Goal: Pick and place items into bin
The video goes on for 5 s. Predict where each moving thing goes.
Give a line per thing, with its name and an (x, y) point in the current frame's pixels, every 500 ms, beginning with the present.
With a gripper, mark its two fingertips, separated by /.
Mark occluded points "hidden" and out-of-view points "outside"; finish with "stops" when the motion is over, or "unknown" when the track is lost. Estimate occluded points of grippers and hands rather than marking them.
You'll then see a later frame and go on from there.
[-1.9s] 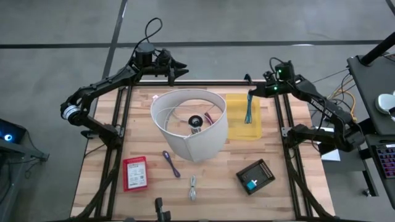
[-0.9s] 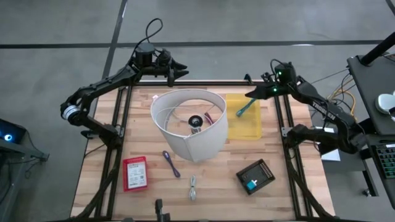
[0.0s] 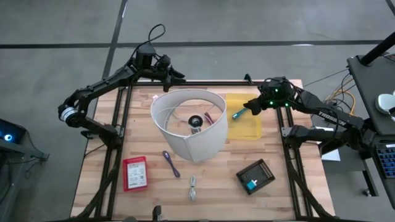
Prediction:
teal coiled cable: (243, 111) (243, 111) (243, 111) hidden hidden (242, 111) (237, 110) (233, 109) stops
robot's left gripper: (184, 76)/(185, 79) (180, 83)/(181, 86) (177, 83)/(177, 86) stops
robot's right gripper: (243, 105)/(247, 103) (237, 111)/(241, 108) (227, 124)/(230, 119) (217, 125)/(221, 120) (215, 115)/(218, 109) (208, 112)/(211, 107) (207, 119)/(209, 114) (209, 121)/(211, 116) (210, 123)/(212, 118) (213, 123)/(215, 118) (215, 130)/(216, 124)

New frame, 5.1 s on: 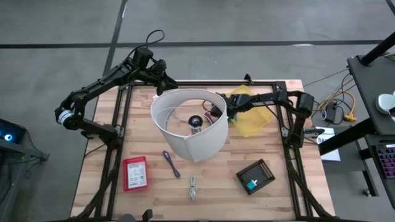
pink coiled cable: (212, 123) (212, 123) (212, 123) (213, 124) (214, 125) (216, 119) (225, 112) (236, 114) (246, 116) stops
robot's left gripper: (176, 82)/(177, 85) (176, 82)/(177, 85) (176, 82)/(177, 86) (176, 82)/(177, 86) (176, 82)/(177, 85) (176, 82)/(177, 85) (176, 82)/(177, 86) (176, 82)/(177, 85) (166, 87)/(167, 91) (147, 97)/(149, 100) (146, 108)/(149, 109)
robot's right gripper: (215, 129)/(216, 124) (210, 126)/(211, 121) (214, 129)/(215, 123) (218, 135)/(218, 129) (220, 130)/(220, 129) (216, 122)/(216, 122) (233, 109)/(233, 109) (245, 114)/(247, 111) (246, 108)/(252, 104) (253, 98)/(258, 93) (255, 98)/(259, 92)

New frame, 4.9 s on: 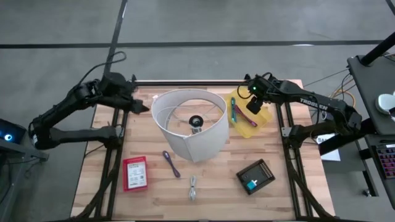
lamp with white shade: (191, 125) (196, 126) (201, 127) (197, 127) (191, 126) stops
robot's left gripper: (145, 107)/(148, 108) (150, 107)/(150, 110) (167, 120)/(167, 126) (152, 107)/(152, 112) (153, 136)/(153, 140) (155, 145)/(159, 147) (153, 151)/(159, 151) (164, 158)/(169, 156) (170, 163)/(175, 162) (171, 164)/(174, 163) (167, 162)/(167, 162)
robot's right gripper: (255, 98)/(259, 92) (255, 98)/(259, 92) (255, 98)/(259, 92) (244, 85)/(248, 79) (245, 89)/(249, 83) (247, 96)/(250, 90) stops

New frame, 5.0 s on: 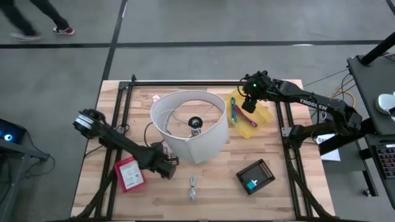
purple coiled cable: (167, 163) (159, 163) (173, 189) (190, 199) (192, 198) (194, 195) (194, 194) (197, 188) (197, 187) (198, 187) (213, 191)
robot's left gripper: (167, 162)/(167, 162) (162, 162)/(162, 162) (172, 191)/(172, 191) (192, 203)/(192, 203) (194, 200)/(194, 200) (196, 195)/(196, 195) (196, 195)/(196, 195) (199, 188)/(199, 189) (200, 186)/(200, 186) (201, 186)/(201, 186) (201, 185)/(200, 190)
robot's right gripper: (245, 96)/(248, 90) (245, 96)/(248, 89) (242, 112)/(242, 106) (255, 135)/(252, 129) (259, 142)/(255, 135) (243, 173)/(240, 165) (223, 188)/(221, 179) (210, 190)/(209, 179) (204, 188)/(204, 179) (203, 183)/(204, 181) (214, 186)/(214, 186)

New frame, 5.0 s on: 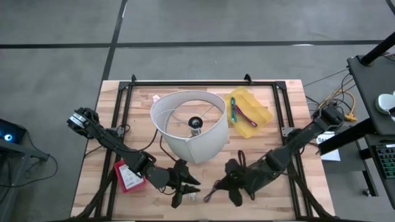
purple coiled cable: (213, 191) (250, 142) (257, 115) (262, 115) (256, 112) (254, 111) (253, 110) (254, 114) stops
robot's left gripper: (201, 185)/(200, 190) (200, 187)/(200, 192) (200, 187)/(200, 193) (200, 187)/(200, 192) (200, 187)/(200, 192) (200, 187)/(199, 192) (200, 187)/(199, 192) (199, 188)/(199, 193) (189, 196)/(190, 201) (191, 196)/(194, 197) (188, 192)/(191, 192)
robot's right gripper: (214, 186)/(214, 186) (249, 142)/(249, 142) (257, 113)/(258, 113) (260, 111)/(260, 111) (253, 108)/(253, 108) (249, 105)/(249, 105) (248, 101)/(249, 101) (245, 104)/(250, 100) (243, 109)/(248, 104) stops

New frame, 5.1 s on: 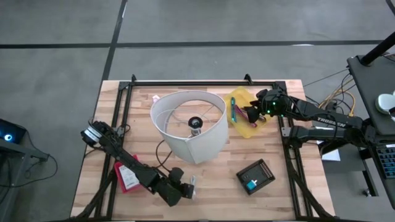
light gray coiled cable: (193, 188) (193, 188) (193, 188) (194, 191) (200, 194) (206, 198) (209, 200) stops
robot's left gripper: (189, 192)/(192, 192) (188, 189)/(192, 190) (190, 189)/(194, 190) (194, 197)/(197, 197) (194, 197)/(195, 197) (203, 203)/(203, 204) (205, 205)/(205, 206) stops
robot's right gripper: (244, 107)/(249, 103) (244, 107)/(248, 103) (244, 107)/(248, 103) (244, 107)/(248, 103) (244, 107)/(248, 103) (240, 123)/(243, 119) (240, 159)/(238, 151) (230, 188)/(228, 180) (216, 202)/(214, 193) (213, 199)/(212, 191) (213, 196)/(213, 195)

